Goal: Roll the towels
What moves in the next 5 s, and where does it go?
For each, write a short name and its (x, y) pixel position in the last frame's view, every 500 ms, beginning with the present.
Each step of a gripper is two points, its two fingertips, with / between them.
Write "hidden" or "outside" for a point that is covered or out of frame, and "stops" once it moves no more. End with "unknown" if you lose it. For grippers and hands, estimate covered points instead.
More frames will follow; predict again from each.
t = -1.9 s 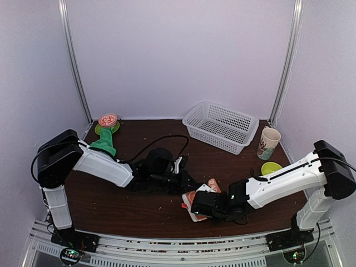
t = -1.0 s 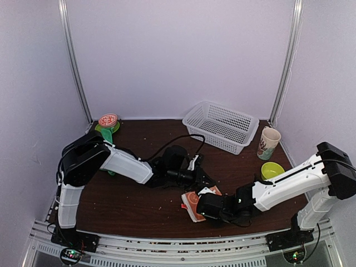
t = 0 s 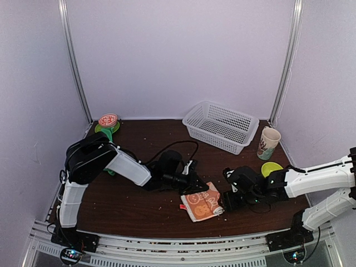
orange patterned towel: (202, 202) (202, 202) (201, 201) (198, 202) (195, 201) (194, 203) (193, 205) (190, 208) (189, 209) (186, 215) (187, 218)
robot's left gripper: (207, 189)/(208, 188) (206, 190)/(207, 189) (201, 191)/(203, 190) (192, 193)/(194, 191) (186, 192)/(188, 191) (185, 190)/(187, 189) (189, 187)/(191, 186) (193, 188)/(195, 186) (193, 179)/(195, 178) (196, 196)/(197, 196) (192, 204)/(193, 204)
robot's right gripper: (218, 202)/(232, 197) (212, 204)/(223, 202) (214, 202)/(216, 201) (213, 202)/(215, 201) (208, 205)/(210, 203) (207, 208)/(209, 206) (202, 217)/(207, 209) (198, 221)/(203, 212) (197, 222)/(201, 212) (193, 226)/(198, 214) (194, 230)/(201, 211)

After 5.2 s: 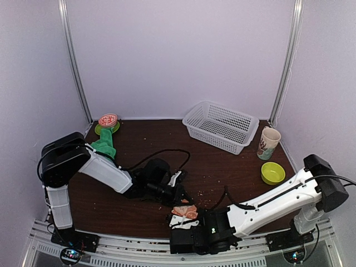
orange patterned towel: (187, 219) (188, 219) (188, 218) (191, 215) (204, 202) (208, 199) (207, 201) (207, 203) stops
robot's left gripper: (192, 204)/(193, 203) (192, 204)/(192, 203) (190, 204)/(191, 204) (187, 201)/(188, 201) (192, 192)/(193, 192) (191, 193)/(192, 192) (194, 179)/(197, 178) (205, 191)/(207, 191) (202, 195)/(204, 194) stops
robot's right gripper: (192, 234)/(200, 213) (197, 216)/(212, 203) (189, 224)/(202, 217) (197, 216)/(201, 214) (212, 205)/(216, 202) (215, 205)/(218, 201) (212, 210)/(214, 205) (210, 213)/(213, 207) (207, 221)/(214, 203) (208, 206)/(225, 189) (206, 205)/(222, 200)

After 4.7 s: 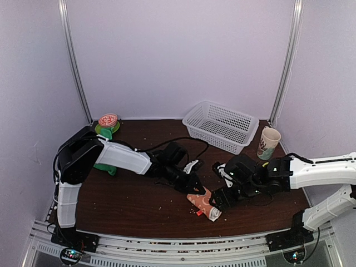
orange patterned towel: (204, 204) (205, 204) (204, 204) (203, 205) (212, 193) (229, 146) (232, 108) (221, 118) (211, 133) (203, 145) (210, 137)
white plastic basket: (220, 127) (220, 127) (220, 127) (220, 127) (220, 127) (220, 127) (220, 128) (219, 130) (215, 137) (211, 143) (208, 145)
robot's left gripper: (202, 193)/(204, 193) (203, 195)/(205, 194) (203, 195)/(206, 195) (202, 196)/(205, 196) (195, 186)/(198, 186) (166, 145)/(170, 145) (159, 161)/(163, 161) (163, 168)/(167, 169) (164, 163)/(168, 163) (142, 135)/(155, 132) (164, 127)/(177, 128)
robot's right gripper: (210, 203)/(227, 193) (202, 209)/(218, 205) (196, 209)/(210, 207) (201, 211)/(208, 208) (210, 211)/(214, 210) (233, 131)/(237, 132) (232, 107)/(235, 109) (225, 126)/(228, 127) (216, 144)/(219, 144) (200, 154)/(204, 154) (208, 142)/(212, 143)

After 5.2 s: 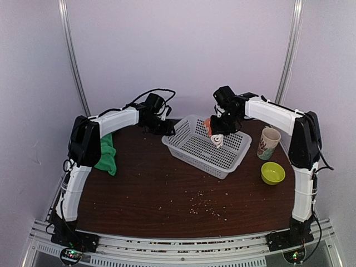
orange patterned towel: (214, 132) (212, 135) (221, 139) (226, 143) stops
white plastic basket: (207, 146) (200, 146) (204, 143) stops
robot's left gripper: (166, 133)/(175, 134) (162, 145)/(165, 144) (167, 148)/(170, 147) (167, 148)/(170, 147) (168, 149)/(171, 147) (168, 149)/(171, 147) (168, 149)/(171, 147) (168, 149)/(171, 148) (168, 149)/(171, 148) (167, 149)/(171, 147) (160, 145)/(178, 138)
robot's right gripper: (213, 133)/(217, 134) (212, 135)/(216, 136) (221, 138)/(224, 139) (227, 143)/(230, 144) (223, 142)/(235, 144) (224, 132)/(237, 134) (209, 129)/(218, 131) (217, 137)/(225, 140) (218, 134)/(228, 138) (213, 122)/(224, 127) (215, 100)/(228, 106)

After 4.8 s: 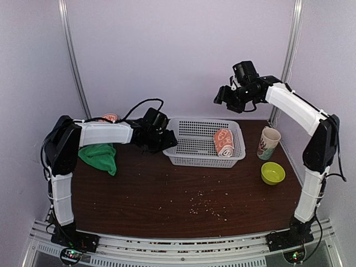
orange patterned towel: (224, 142) (224, 142) (224, 142) (225, 142) (227, 146) (229, 150) (228, 149) (227, 145) stops
white plastic basket: (204, 142) (204, 142) (204, 142) (204, 142) (206, 146) (208, 150) (210, 151) (210, 148) (209, 147) (209, 146) (208, 144)
robot's left gripper: (163, 149)/(177, 143) (127, 132)/(146, 122) (86, 166)/(104, 154) (91, 170)/(108, 159) (88, 166)/(104, 155) (94, 166)/(106, 157) (99, 167)/(112, 158) (134, 149)/(147, 141) (163, 142)/(176, 134) (170, 144)/(176, 140) (173, 135)/(175, 134)
robot's right gripper: (215, 101)/(227, 107) (213, 144)/(226, 145) (208, 179)/(219, 178) (200, 168)/(211, 168) (197, 156)/(208, 156) (197, 180)/(209, 177) (202, 182)/(215, 179) (200, 181)/(217, 179) (200, 181)/(218, 180) (200, 178)/(218, 175) (204, 168)/(222, 165)

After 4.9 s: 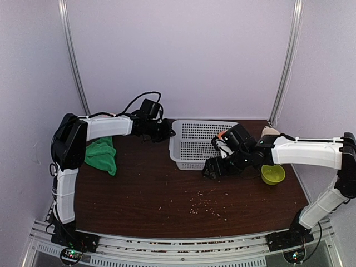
orange patterned towel: (226, 144) (225, 140) (213, 124) stops
white plastic basket: (209, 145) (208, 141) (200, 127) (198, 126) stops
green towel: (101, 154) (101, 154) (101, 154) (101, 154) (101, 154) (101, 154) (101, 154) (101, 154) (101, 154) (100, 154) (144, 158)
robot's left gripper: (172, 136)/(175, 134) (172, 133)/(174, 131) (165, 119)/(167, 118) (155, 127)/(167, 116) (110, 148)/(127, 138) (107, 164)/(116, 163) (128, 138)/(129, 138) (121, 148)/(132, 148) (103, 160)/(119, 160) (108, 161)/(117, 161) (130, 142)/(130, 142)
robot's right gripper: (203, 173)/(221, 170) (216, 149)/(234, 150) (226, 147)/(244, 150) (227, 147)/(245, 150) (224, 154)/(241, 156) (220, 154)/(238, 156) (233, 145)/(250, 148) (242, 147)/(259, 150) (234, 156)/(252, 158) (234, 151)/(252, 153) (243, 144)/(260, 146)

